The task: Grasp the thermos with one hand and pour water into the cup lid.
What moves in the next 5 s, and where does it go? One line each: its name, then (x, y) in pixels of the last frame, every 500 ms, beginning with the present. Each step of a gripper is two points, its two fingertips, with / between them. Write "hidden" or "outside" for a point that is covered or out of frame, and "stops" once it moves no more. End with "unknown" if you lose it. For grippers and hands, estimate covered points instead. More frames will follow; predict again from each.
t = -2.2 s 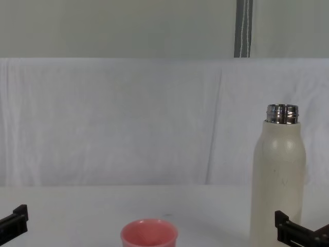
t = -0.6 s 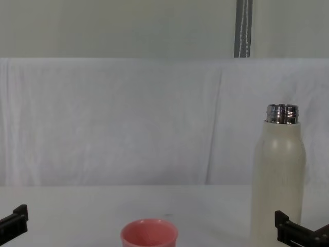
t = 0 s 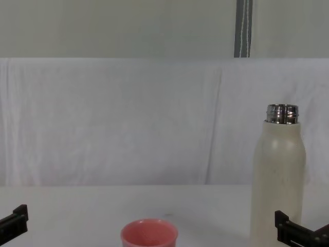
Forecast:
robot's right gripper: (276, 211)/outside (276, 211)/outside (276, 211)/outside (277, 211)/outside (281, 210)/outside (283, 210)/outside (276, 204)/(323, 201) (265, 206)/(310, 202) (259, 207)/(303, 204) (254, 206)/(298, 204) (249, 205)/(292, 203)

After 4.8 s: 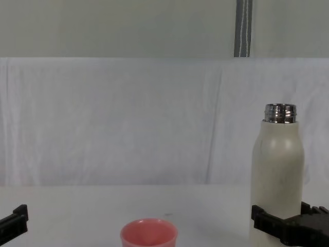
cream thermos bottle: (277, 187) (273, 186) (273, 186) (273, 186) (272, 183) (272, 166) (271, 152) (261, 153) (249, 171) (246, 187) (247, 188)
robot's right gripper: (252, 206)/(295, 204) (246, 204)/(288, 201) (246, 204)/(288, 202) (247, 204)/(287, 202) (246, 203)/(286, 201) (250, 181)/(290, 172) (255, 177)/(294, 153) (249, 181)/(287, 149) (245, 204)/(277, 162) (252, 220)/(275, 171) (260, 215)/(278, 166)

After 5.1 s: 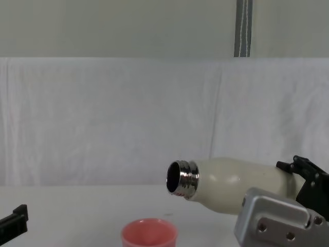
cream thermos bottle: (247, 187) (245, 184) (241, 186) (239, 186) (238, 187) stops
robot's right gripper: (261, 214)/(278, 165) (261, 210)/(276, 160) (258, 207)/(270, 158) (255, 207)/(266, 158) (254, 206)/(265, 157) (253, 208)/(264, 159) (254, 208)/(264, 159) (255, 207)/(265, 158) (254, 207)/(264, 157) stops

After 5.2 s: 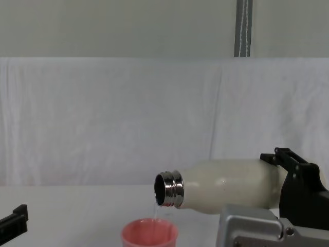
cream thermos bottle: (235, 186) (235, 187) (236, 188) (236, 189) (236, 190) (236, 185) (237, 176) (243, 166) (259, 154) (280, 151) (299, 155)
robot's right gripper: (253, 206)/(262, 156) (253, 207)/(262, 157) (254, 208)/(264, 159) (253, 208)/(263, 159) (254, 208)/(264, 158) (253, 210)/(263, 161) (248, 204)/(263, 154) (247, 194)/(271, 147) (255, 185)/(289, 146) (264, 177)/(305, 150) (278, 180)/(324, 162)

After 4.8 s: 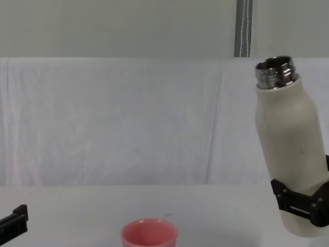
cream thermos bottle: (294, 151) (305, 160) (305, 172) (298, 178) (291, 183) (288, 181) (285, 181) (282, 183) (282, 186) stops
robot's right gripper: (272, 179)/(317, 157) (281, 183)/(327, 172) (277, 191)/(322, 185) (271, 195)/(314, 191) (265, 200)/(306, 196) (263, 197)/(304, 193) (258, 196)/(298, 193) (256, 203)/(296, 199) stops

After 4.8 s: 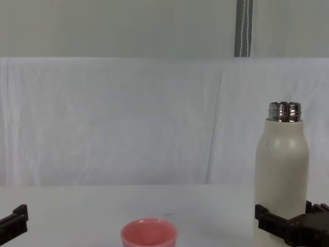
robot's right gripper: (256, 205)/(296, 201) (255, 204)/(297, 200) (255, 204)/(297, 200) (255, 205)/(297, 201) (256, 208)/(298, 204) (258, 209)/(301, 205) (259, 211)/(301, 207) (268, 215)/(311, 210) (274, 214)/(318, 209) (283, 206)/outside (279, 196)/(327, 185)

